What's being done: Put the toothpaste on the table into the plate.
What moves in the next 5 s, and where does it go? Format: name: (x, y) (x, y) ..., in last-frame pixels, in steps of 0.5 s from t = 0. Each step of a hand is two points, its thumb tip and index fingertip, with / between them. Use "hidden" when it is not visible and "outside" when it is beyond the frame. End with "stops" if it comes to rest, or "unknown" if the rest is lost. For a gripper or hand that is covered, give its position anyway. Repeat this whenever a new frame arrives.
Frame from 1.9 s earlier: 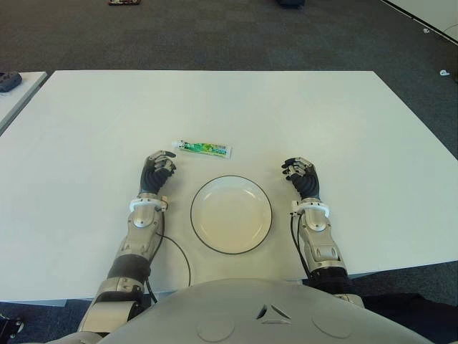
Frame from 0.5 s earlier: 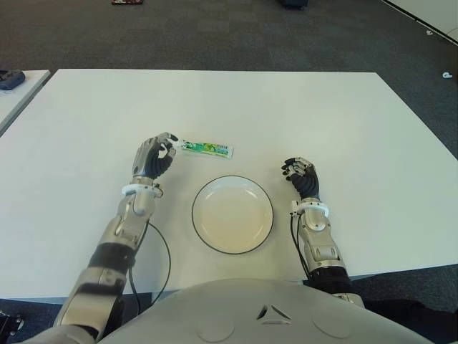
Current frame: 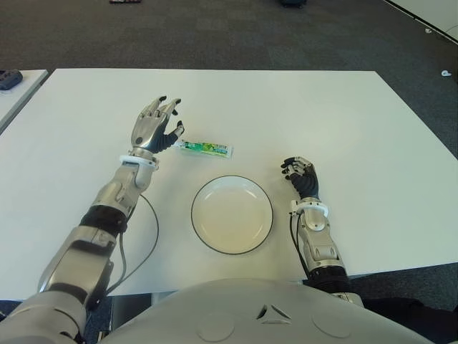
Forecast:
left robot hand: (180, 123)/(180, 100) (192, 127)/(193, 105) (198, 137)/(201, 117) (203, 153)/(210, 133) (202, 161)/(211, 142) (203, 156)/(212, 142) (203, 155)/(211, 142) (202, 154)/(210, 143) (201, 152)/(209, 143) (198, 150)/(207, 142) (198, 150)/(207, 142)

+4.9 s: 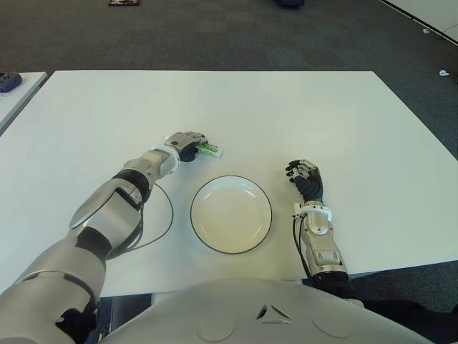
green toothpaste tube: (195, 145) (195, 145) (195, 145) (195, 145) (194, 145) (194, 145) (192, 144) (187, 137) (185, 130) (190, 144) (193, 154)
left robot hand: (198, 150)/(207, 142) (198, 150)/(207, 142) (197, 150)/(207, 142) (197, 149)/(206, 141) (197, 149)/(206, 141) (197, 148)/(206, 140) (195, 147)/(205, 139) (192, 140)/(201, 130) (191, 132)/(200, 119) (191, 124)/(203, 113) (201, 134)/(216, 126)

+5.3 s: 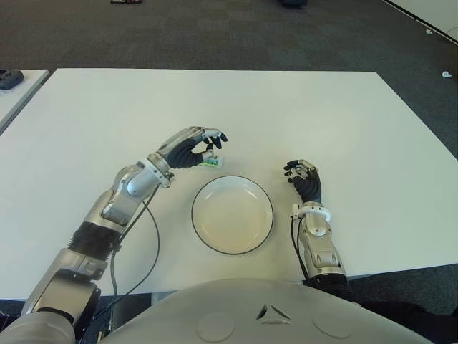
green toothpaste tube: (194, 158) (194, 158) (194, 158) (194, 158) (194, 158) (194, 158) (194, 158) (195, 156) (199, 151) (203, 147) (205, 144)
left robot hand: (210, 145)/(227, 140) (220, 168)/(235, 163) (207, 163)/(218, 158) (192, 152)/(201, 146) (186, 150)/(194, 140) (180, 148)/(188, 133) (180, 164)/(186, 149) (183, 178)/(188, 161) (188, 175)/(194, 159) (191, 166)/(196, 149) (190, 160)/(194, 141)

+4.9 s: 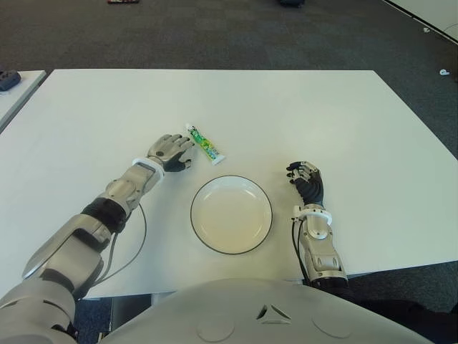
left robot hand: (190, 162)/(194, 144) (189, 144)/(192, 123) (189, 130)/(193, 107) (195, 126)/(199, 101) (202, 134)/(209, 109) (196, 147)/(210, 122) (197, 157)/(212, 136) (199, 161)/(214, 142) (201, 157)/(215, 143) (203, 155)/(215, 143) (203, 153)/(215, 143)

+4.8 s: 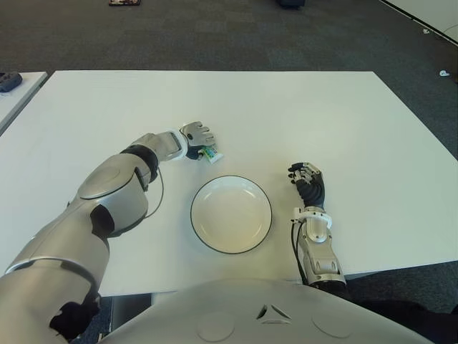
green toothpaste tube: (202, 144) (201, 145) (199, 144) (196, 143) (196, 142) (195, 142) (195, 141) (194, 136) (197, 129) (202, 121) (213, 140)
left robot hand: (203, 153)/(215, 143) (204, 152)/(215, 143) (203, 150)/(214, 141) (202, 149)/(213, 140) (202, 147)/(213, 139) (202, 147)/(213, 138) (202, 145)/(213, 137) (202, 139)/(214, 130) (203, 130)/(216, 119) (207, 123)/(223, 110) (219, 140)/(238, 130)

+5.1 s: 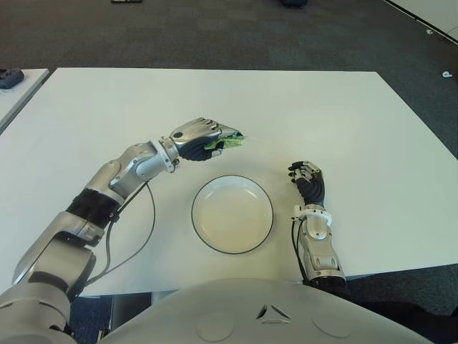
green toothpaste tube: (216, 145) (220, 165) (225, 186) (228, 203) (228, 206) stops
left robot hand: (222, 145)/(242, 135) (226, 167)/(245, 160) (230, 190)/(247, 185) (233, 208)/(250, 205) (229, 216)/(257, 199) (229, 221)/(262, 192) (234, 209)/(260, 176) (233, 159)/(238, 114) (215, 126)/(208, 94) (204, 135)/(200, 112) (193, 144)/(193, 130)

